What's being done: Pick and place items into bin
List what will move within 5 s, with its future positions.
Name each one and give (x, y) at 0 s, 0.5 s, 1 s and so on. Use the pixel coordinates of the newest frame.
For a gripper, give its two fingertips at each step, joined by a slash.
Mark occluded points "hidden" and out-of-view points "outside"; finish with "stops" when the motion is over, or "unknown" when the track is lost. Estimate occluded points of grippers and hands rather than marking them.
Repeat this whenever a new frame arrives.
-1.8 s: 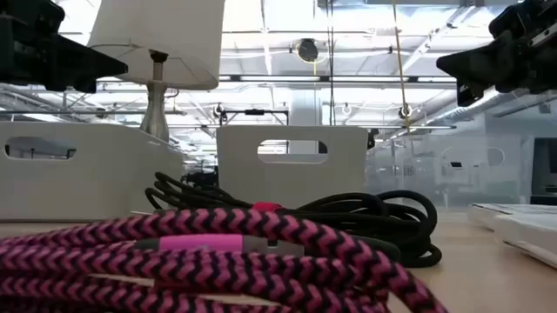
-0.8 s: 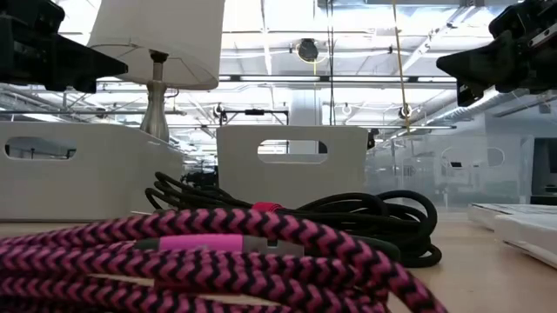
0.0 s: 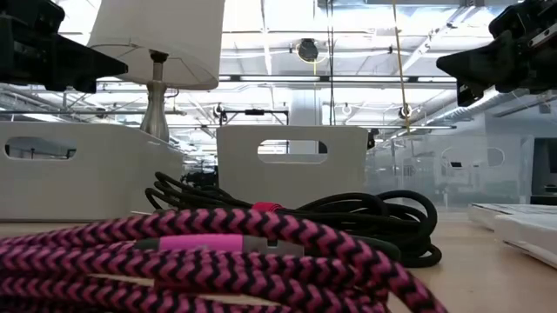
robot's left gripper: (127, 69)/(124, 68) (127, 69)/(124, 68) (127, 69)/(124, 68) (127, 69)/(124, 68) (127, 69)/(124, 68) (127, 60)/(125, 58) (127, 57)/(125, 55) (128, 50)/(125, 48) (127, 40)/(125, 38) stops
robot's right gripper: (440, 80)/(440, 80) (440, 80)/(440, 80) (440, 80)/(440, 80) (440, 80)/(440, 80) (440, 79)/(440, 79) (440, 79)/(440, 79) (436, 31)/(431, 36) outside/(415, 2) outside outside outside

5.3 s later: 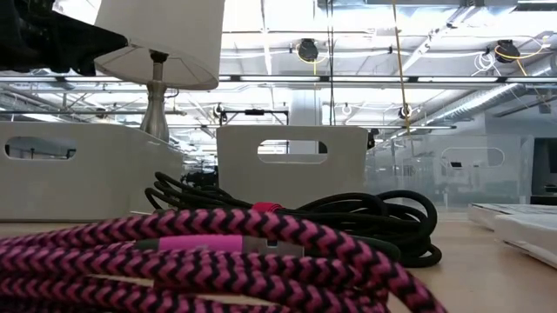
small white box: hidden hidden hidden (533, 70) (428, 70) (423, 111) (418, 149) (412, 171) (407, 178) (409, 186) (409, 186)
long flat white box: (526, 218) (526, 218) (501, 218) stops
clear plastic bin: (446, 172) (446, 172) (446, 172) (446, 172) (446, 172) (446, 172) (445, 172) (440, 172) stops
robot's left gripper: (127, 40)/(125, 39) (127, 42)/(125, 40) (127, 44)/(125, 42) (127, 43)/(125, 42) (128, 44)/(125, 42) (128, 49)/(126, 47) (130, 52)/(128, 51) stops
robot's right gripper: outside outside outside outside (444, 76)/(444, 76) (451, 105)/(451, 105) (446, 148)/(446, 148) (433, 162)/(433, 162) (437, 169)/(434, 169) (441, 155)/(423, 152) (422, 73)/(414, 70)

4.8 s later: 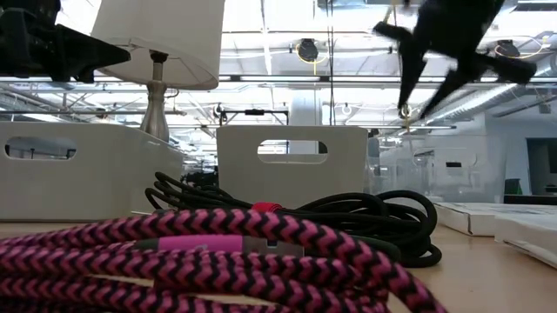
robot's right gripper: (422, 114)/(405, 106) (462, 37)/(461, 37) outside outside outside outside outside outside outside outside outside

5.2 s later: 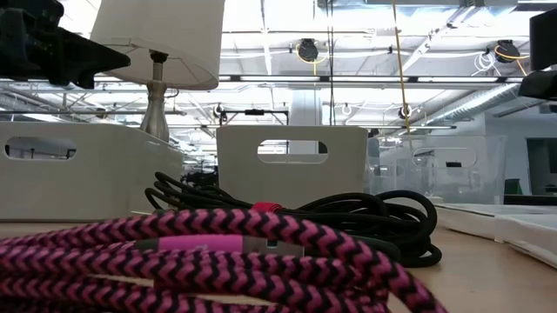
long flat white box: (503, 221) (501, 218) (497, 219) (496, 221) (496, 221) (496, 221) (495, 220) stops
robot's right gripper: outside outside outside (484, 127)/(484, 127) outside/(522, 136) outside outside outside outside outside outside

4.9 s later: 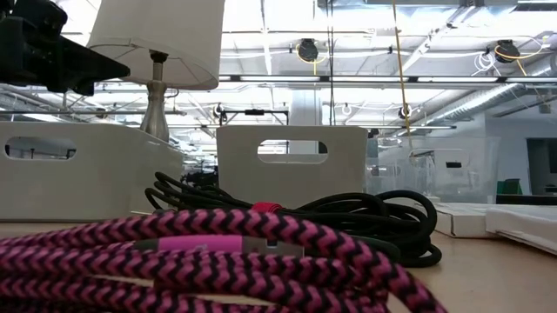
small white box: (406, 186) (406, 186) (392, 190) stops
long flat white box: (493, 219) (486, 217) (468, 213) (468, 213) (468, 213) (468, 213) (469, 213) (470, 213) (471, 213) stops
green and white box: (541, 229) (540, 232) (533, 226) (533, 226) (533, 226) (533, 226) (534, 227) (537, 228) (540, 229) (514, 156) (462, 82)
clear plastic bin: (431, 173) (431, 173) (406, 176) stops
robot's right gripper: outside outside outside outside outside outside outside outside outside (539, 139)/(539, 139) (450, 55)/(450, 55)

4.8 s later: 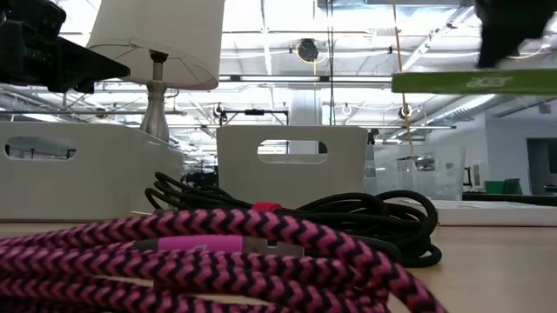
long flat white box: (475, 213) (475, 213) (475, 213) (475, 213) (475, 213) (475, 213) (475, 213) (475, 213) (475, 213) (475, 213) (490, 216)
green and white box: (487, 83) (423, 82) (399, 113) (390, 142) (398, 167) (402, 181) (404, 187) stops
robot's left gripper: (130, 71)/(128, 71) (130, 71)/(128, 71) (130, 71)/(128, 71) (130, 70)/(128, 70) (130, 59)/(128, 58) (130, 59)/(128, 58) (130, 59)/(128, 58) (130, 60)/(128, 59) (130, 64)/(128, 63) (130, 70)/(128, 69) (130, 70)/(128, 69)
robot's right gripper: (476, 75)/(476, 75) (416, 59)/(416, 59) (398, 110)/(398, 110) (407, 126)/(407, 126) (419, 143)/(419, 143) (423, 165)/(423, 165) (408, 163)/(423, 164) (385, 113)/(399, 121) (435, 100)/(423, 109) (491, 180)/(468, 177) (549, 221)/(518, 217)

